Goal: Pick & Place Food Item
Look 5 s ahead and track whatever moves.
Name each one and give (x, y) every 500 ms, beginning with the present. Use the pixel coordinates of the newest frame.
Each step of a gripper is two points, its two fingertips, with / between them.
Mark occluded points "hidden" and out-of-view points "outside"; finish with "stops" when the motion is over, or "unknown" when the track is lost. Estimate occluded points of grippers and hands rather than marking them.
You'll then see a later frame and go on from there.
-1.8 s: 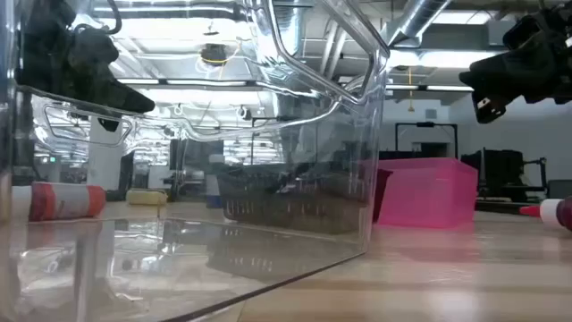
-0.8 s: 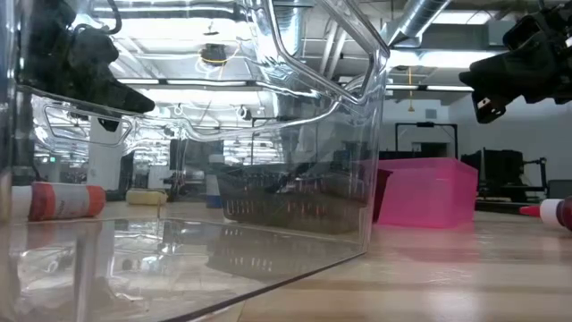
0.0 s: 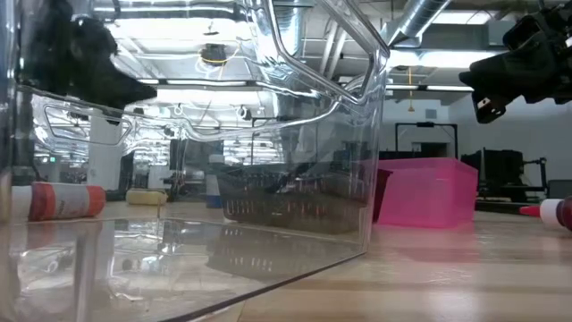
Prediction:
robot's left gripper: (161, 94)/(160, 93) (167, 83)/(167, 81) (168, 39)/(168, 38) (166, 57)/(166, 56) (168, 41)/(168, 40) (178, 8)/(178, 3) (134, 66)/(142, 68) (137, 129)/(153, 133) (139, 166)/(157, 170) (129, 181)/(149, 182) (131, 183)/(150, 184)
robot's right gripper: (465, 72)/(458, 79) (465, 72)/(458, 79) (467, 21)/(459, 32) outside outside outside outside outside outside outside outside

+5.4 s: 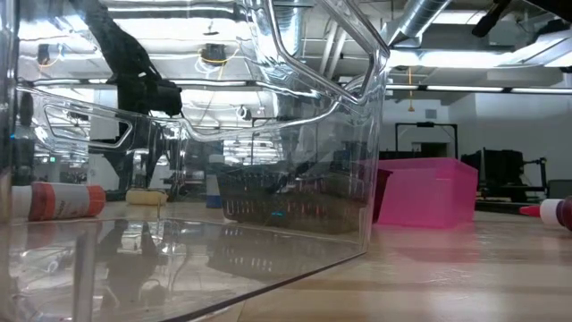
robot's left gripper: (128, 183)/(148, 184) (127, 184)/(148, 184) (129, 186)/(150, 185) (131, 187)/(152, 185) (132, 185)/(153, 183) (137, 183)/(158, 180) (139, 180)/(160, 177) (125, 195)/(148, 191) (128, 191)/(150, 186) (124, 187)/(147, 183) (120, 185)/(143, 180)

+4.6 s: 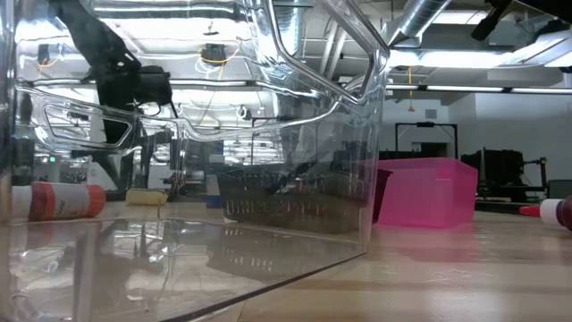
pale yellow bread piece: (147, 197) (147, 197) (148, 197) (151, 197) (151, 197) (151, 197) (173, 153) (196, 109) (224, 79) (267, 103) (276, 117)
robot's left gripper: (123, 187)/(146, 182) (116, 188)/(139, 183) (122, 194)/(143, 188) (131, 192)/(153, 184) (133, 199)/(154, 191) (135, 199)/(149, 193) (150, 178)/(158, 175) (158, 139)/(165, 134) (223, 84)/(225, 81) (255, 111)/(264, 105) (259, 123)/(268, 118)

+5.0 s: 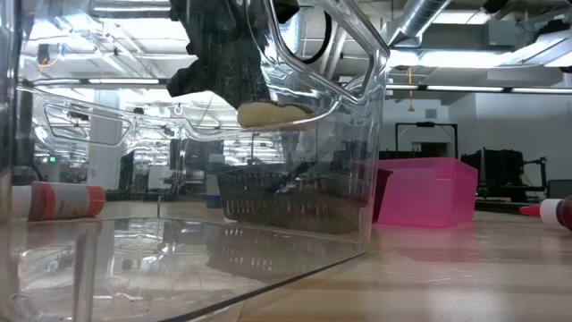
pale yellow bread piece: (276, 117) (277, 143) (270, 157) (264, 170) (261, 175) stops
robot's left gripper: (259, 123)/(268, 118) (260, 144)/(268, 139) (250, 148)/(261, 143) (247, 154)/(264, 147) (236, 123)/(250, 114) outside outside outside outside outside outside

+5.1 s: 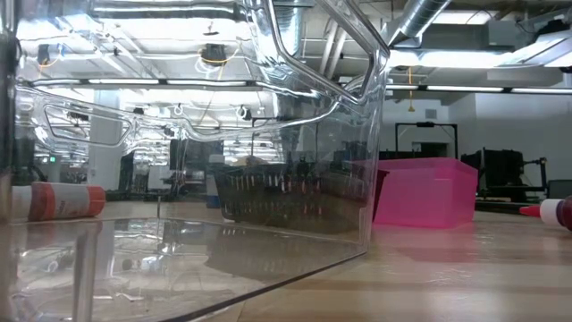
toy hot dog bun: hidden (3, 152) (110, 123) (218, 93) (285, 96) (291, 131) (286, 161) (286, 169) stops
robot's left gripper: outside outside outside (216, 78)/(224, 62) (290, 109)/(300, 100) (272, 153)/(278, 149) (283, 158)/(290, 154) (289, 136)/(300, 130) (230, 68)/(243, 60) (248, 13)/outside outside
robot's right gripper: outside outside outside outside outside outside outside outside outside outside (420, 96)/(427, 100)

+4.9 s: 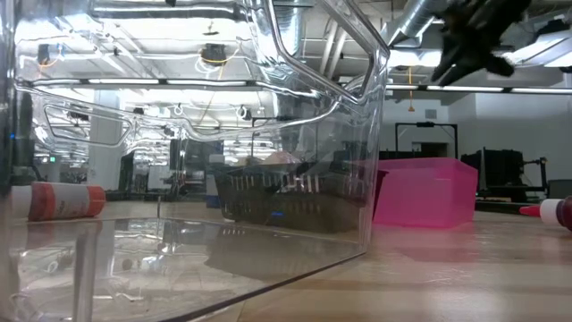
tan bread roll: hidden hidden hidden hidden hidden hidden hidden hidden (336, 75) (336, 90) (334, 125)
robot's right gripper: (429, 84)/(435, 89) (416, 150)/(435, 156) (430, 170)/(451, 170) (440, 187)/(464, 188) (439, 194)/(463, 195) (432, 205)/(456, 207) (436, 204)/(446, 205) (419, 145)/(428, 148) (359, 78)/(367, 88) (345, 111)/(351, 117) (334, 112)/(334, 116)

